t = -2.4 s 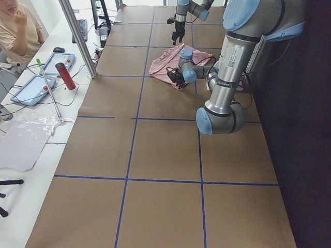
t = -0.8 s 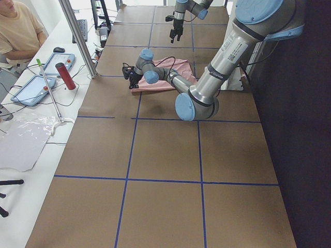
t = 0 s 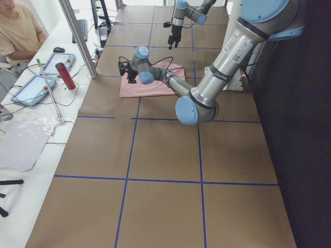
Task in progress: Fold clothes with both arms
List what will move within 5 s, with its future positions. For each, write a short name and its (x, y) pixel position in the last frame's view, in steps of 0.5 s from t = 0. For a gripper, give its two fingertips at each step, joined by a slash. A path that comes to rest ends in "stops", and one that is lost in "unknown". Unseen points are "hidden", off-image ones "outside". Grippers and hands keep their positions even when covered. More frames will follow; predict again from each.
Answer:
robot's left gripper: (129, 83)/(128, 80) (137, 80)/(136, 76) (138, 80)/(137, 76) (139, 80)/(137, 76) (139, 80)/(137, 76) (139, 80)/(137, 75) (154, 78)/(152, 74) (178, 86)/(175, 82) (185, 93)/(182, 89) (187, 94)/(183, 89) (188, 94)/(185, 90)
robot's right gripper: (170, 50)/(176, 48) (172, 62)/(177, 59) (175, 67)/(179, 63) (176, 68)/(179, 65) (177, 68)/(180, 66) (178, 67)/(179, 67) (179, 65)/(179, 65) stops

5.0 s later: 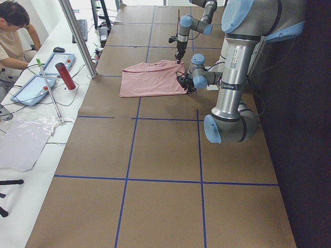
pink shirt: (153, 80) (157, 77) (160, 75) (160, 74) (157, 75) (154, 75) (153, 75) (152, 76) stops
robot's left gripper: (188, 94)/(185, 90) (187, 92)/(187, 92) (188, 86)/(188, 86) (194, 72)/(194, 72) (182, 66)/(182, 66) (166, 70)/(166, 70) (156, 73)/(156, 73) (153, 74)/(153, 73) (149, 77)/(149, 77) (130, 85)/(129, 81) (126, 87)/(123, 76)
robot's right gripper: (179, 64)/(179, 64) (179, 64)/(179, 64) (182, 61)/(182, 61) (190, 52)/(190, 52) (173, 49)/(174, 49) (158, 50)/(158, 50) (150, 54)/(150, 54) (144, 55)/(145, 55) (140, 58)/(141, 58) (132, 61)/(134, 61) (126, 55)/(133, 51)

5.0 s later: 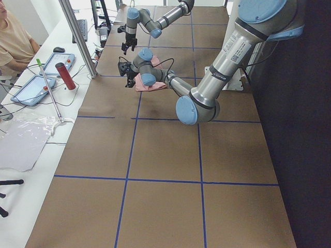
robot's left gripper: (126, 87)/(123, 76) (128, 98)/(129, 86) (124, 124)/(130, 112) (131, 151)/(140, 137) (150, 168)/(157, 151) (162, 178)/(167, 160) (160, 182)/(165, 163) (161, 184)/(165, 165) stops
robot's right gripper: (126, 55)/(133, 52) (133, 38)/(137, 34) (144, 19)/(146, 16) (160, 11)/(160, 7) (167, 3)/outside (172, 2)/outside stops

